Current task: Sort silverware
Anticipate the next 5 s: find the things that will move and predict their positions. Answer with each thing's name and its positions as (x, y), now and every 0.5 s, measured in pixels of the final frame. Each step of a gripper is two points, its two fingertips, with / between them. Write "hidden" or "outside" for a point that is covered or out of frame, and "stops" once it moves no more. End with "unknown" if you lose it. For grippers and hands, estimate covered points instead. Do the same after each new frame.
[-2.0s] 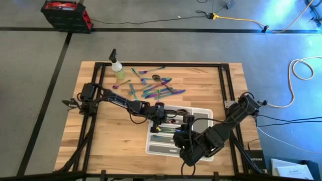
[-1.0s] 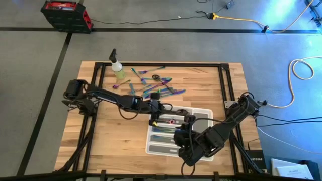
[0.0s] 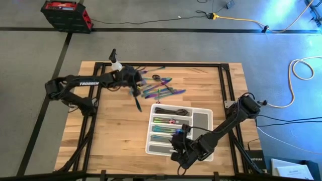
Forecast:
iridescent fork: (139, 89) (139, 89) (139, 89) (139, 89) (139, 89) (140, 87) (141, 84) (142, 81) (148, 80) (154, 90) (156, 100)
iridescent table knife: (136, 98) (136, 98) (136, 98) (136, 98) (137, 98) (139, 101) (141, 104) (144, 107) stops
robot's left gripper: (142, 81)/(144, 85) (137, 88)/(139, 91) (139, 86)/(140, 90) (139, 87)/(140, 91) (140, 89)/(141, 90) (141, 88)/(141, 88) (142, 87)/(142, 87) (145, 80)/(145, 80) (148, 77)/(148, 77) (156, 89)/(156, 89) (156, 100)/(156, 100)
robot's right gripper: (170, 140)/(171, 136) (166, 134)/(168, 130) (165, 134)/(167, 130) (165, 134)/(167, 130) (165, 134)/(167, 130) (165, 134)/(167, 130) (165, 134)/(167, 130) (165, 133)/(167, 129) (165, 129)/(168, 125) (169, 124)/(172, 121) (163, 125)/(165, 121)

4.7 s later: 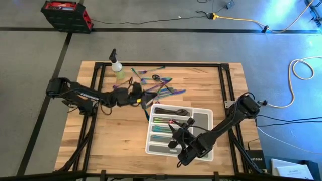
iridescent fork: (156, 96) (155, 101) (152, 97) (149, 89) (148, 84) stops
robot's left gripper: (158, 95)/(158, 95) (157, 102)/(157, 102) (154, 95)/(154, 95) (149, 86)/(149, 86) (147, 81)/(147, 81) stops
robot's right gripper: (169, 124)/(172, 121) (156, 133)/(157, 129) (154, 134)/(155, 130) (154, 111)/(157, 107) (151, 103)/(153, 100) (149, 101)/(151, 97) (149, 101)/(152, 97) (148, 105)/(148, 104) (147, 103)/(147, 103) (146, 101)/(146, 101) (148, 98)/(148, 98)

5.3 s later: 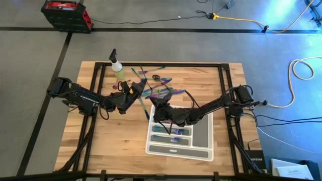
robot's right gripper: (150, 96)/(150, 96) (155, 94)/(155, 94) (158, 96)/(158, 96) (166, 99)/(166, 99) (167, 101)/(168, 100) (153, 98)/(156, 95) (154, 94)/(156, 93) (157, 91)/(157, 91) stops

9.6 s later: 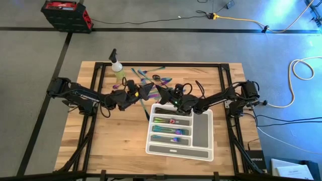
iridescent fork: (151, 81) (152, 82) (155, 78) (160, 101) (165, 124) (167, 138) stops
robot's left gripper: (154, 84)/(154, 84) (154, 84)/(155, 84) (156, 97)/(158, 99) (154, 114)/(155, 118) (149, 126)/(149, 130) stops
robot's right gripper: (157, 86)/(157, 86) (157, 86)/(157, 86) (164, 87)/(164, 87) (169, 118)/(169, 118) (177, 130)/(177, 130) (178, 133)/(178, 133) (176, 137)/(176, 137) (174, 139)/(174, 139) stops

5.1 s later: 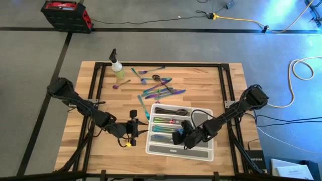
robot's left gripper: (149, 125)/(149, 130) (149, 124)/(149, 128) (149, 124)/(149, 128) (149, 124)/(149, 128) (149, 124)/(149, 128) (149, 119)/(150, 123) (142, 108)/(144, 111) stops
robot's right gripper: (173, 140)/(177, 139) (173, 139)/(178, 138) (172, 140)/(176, 138) (176, 138)/(181, 136) (181, 127)/(186, 124) (173, 95)/(179, 92) (164, 86)/(168, 83) (162, 86)/(165, 82) (165, 86)/(169, 82) (165, 88)/(168, 85) (165, 86)/(165, 86)

